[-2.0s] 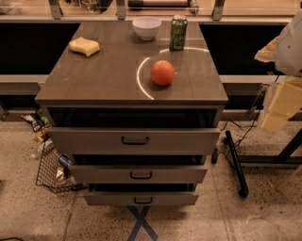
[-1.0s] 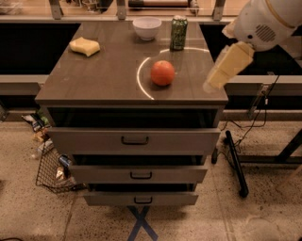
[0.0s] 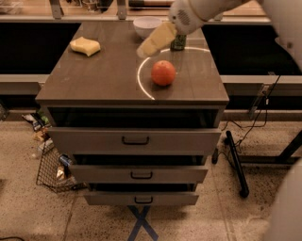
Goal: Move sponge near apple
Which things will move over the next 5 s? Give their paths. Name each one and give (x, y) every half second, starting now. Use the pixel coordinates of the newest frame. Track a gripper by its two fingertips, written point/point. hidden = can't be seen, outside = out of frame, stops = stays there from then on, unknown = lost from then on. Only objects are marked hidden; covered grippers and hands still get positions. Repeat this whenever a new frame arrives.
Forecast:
robot gripper: (140, 55)/(143, 48) (119, 56)/(123, 49) (119, 59)/(123, 52) (119, 59)/(123, 52) (117, 53)/(121, 46) (105, 46)/(110, 38) (96, 48)/(101, 40) (90, 48)/(96, 40) (86, 50)/(92, 41) (79, 54)/(85, 44) (73, 55)/(80, 44)

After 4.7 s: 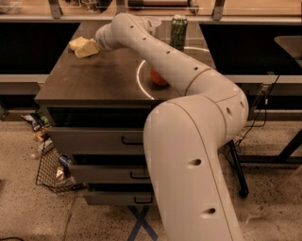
yellow sponge: (84, 47) (84, 47) (84, 47) (83, 47) (81, 47) (88, 42) (101, 30) (112, 36) (117, 56) (120, 66) (124, 67)
robot gripper: (76, 55)/(83, 45) (71, 55)/(79, 44) (71, 55)/(79, 43) (73, 54)/(81, 43) (80, 50)/(83, 43) (88, 45)/(91, 38) (101, 32)/(103, 25) (111, 36)/(113, 31) (117, 57)/(118, 51) (120, 68)/(122, 61) (123, 68)/(125, 62)

